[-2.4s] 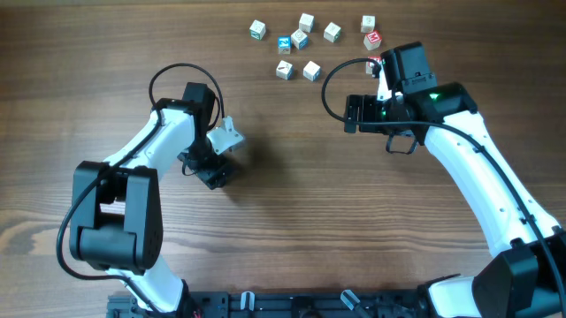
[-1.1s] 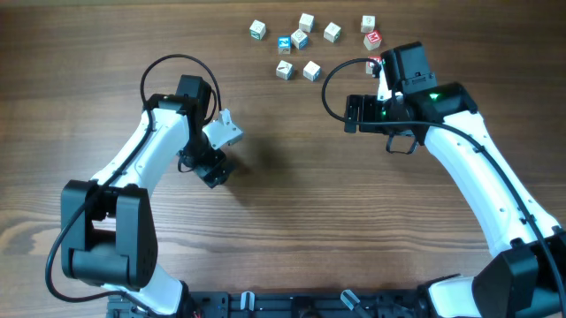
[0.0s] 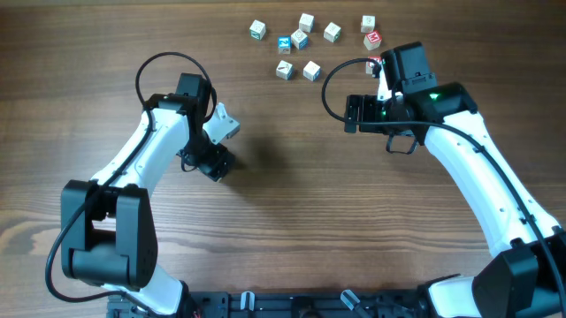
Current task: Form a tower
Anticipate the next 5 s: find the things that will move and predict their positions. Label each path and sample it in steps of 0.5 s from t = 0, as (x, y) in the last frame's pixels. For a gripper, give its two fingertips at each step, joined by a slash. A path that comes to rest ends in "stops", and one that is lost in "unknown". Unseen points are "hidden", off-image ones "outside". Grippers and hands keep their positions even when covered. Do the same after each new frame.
robot's left gripper: (198, 155)/(224, 173) (198, 152)/(231, 173) (170, 113)/(219, 138) (121, 176)/(183, 190) (59, 186)/(127, 170) (22, 179)/(72, 144) (32, 176)/(64, 140) stops
robot's right gripper: (347, 117)/(390, 119) (347, 117)/(390, 119) (334, 116)/(374, 122) (261, 142)/(297, 121) (218, 147)/(243, 114) (203, 171)/(221, 136) (208, 175)/(222, 146) (210, 171)/(219, 151) (210, 169)/(218, 152) (208, 173)/(214, 157) (208, 172)/(213, 157)

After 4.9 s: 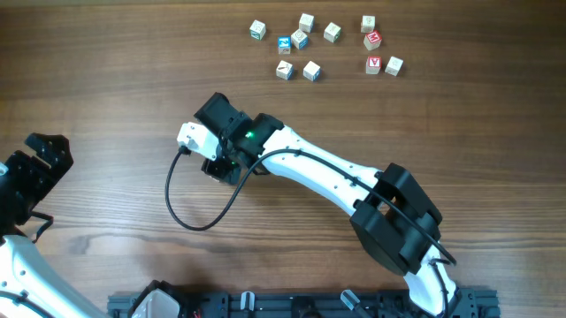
robot's left gripper: (32, 176)/(64, 140) (32, 176)/(64, 140) (32, 176)/(64, 140) (52, 159)/(84, 129) (187, 114)/(231, 134) (190, 134)/(228, 152) (195, 150)/(232, 167) (197, 155)/(232, 171) (200, 163)/(226, 175) (203, 165)/(222, 173) (206, 166)/(219, 172)
robot's right gripper: (208, 172)/(213, 157) (201, 172)/(213, 144) (250, 113)/(294, 97) (363, 90)/(413, 100) (395, 84)/(442, 97) stops

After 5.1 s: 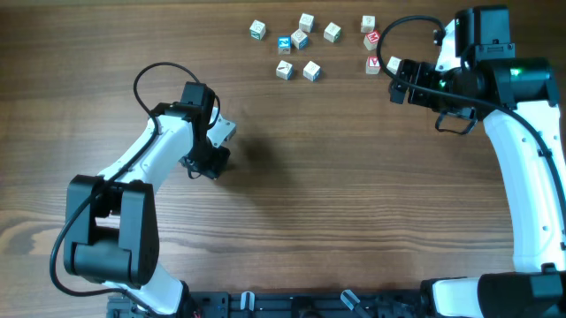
robot's left gripper: (207, 167)/(218, 171) (208, 167)/(217, 171) (198, 162)/(228, 176) (183, 134)/(225, 151) (131, 173)/(191, 187) (124, 206)/(185, 218) (136, 195)/(196, 213) (179, 127)/(223, 144) (185, 135)/(222, 156) (194, 153)/(228, 173) (193, 144)/(228, 164)

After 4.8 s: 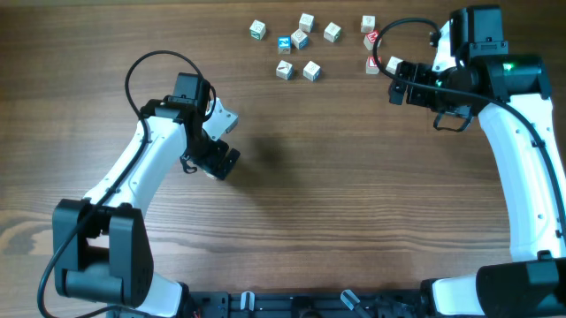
robot's left gripper: (195, 148)/(229, 168) (178, 128)/(222, 153) (161, 150)/(211, 179) (161, 150)/(211, 179) (161, 150)/(211, 179) (161, 150)/(211, 179) (144, 155)/(201, 170) (149, 168)/(196, 168) stops
robot's right gripper: (391, 89)/(438, 98) (391, 81)/(438, 90) (450, 102)/(512, 107) (518, 190)/outside (415, 158)/(455, 159) (413, 160)/(452, 162) (413, 160)/(453, 163) (413, 160)/(453, 163) (413, 160)/(453, 163) (397, 167)/(446, 158) (401, 166)/(450, 158)

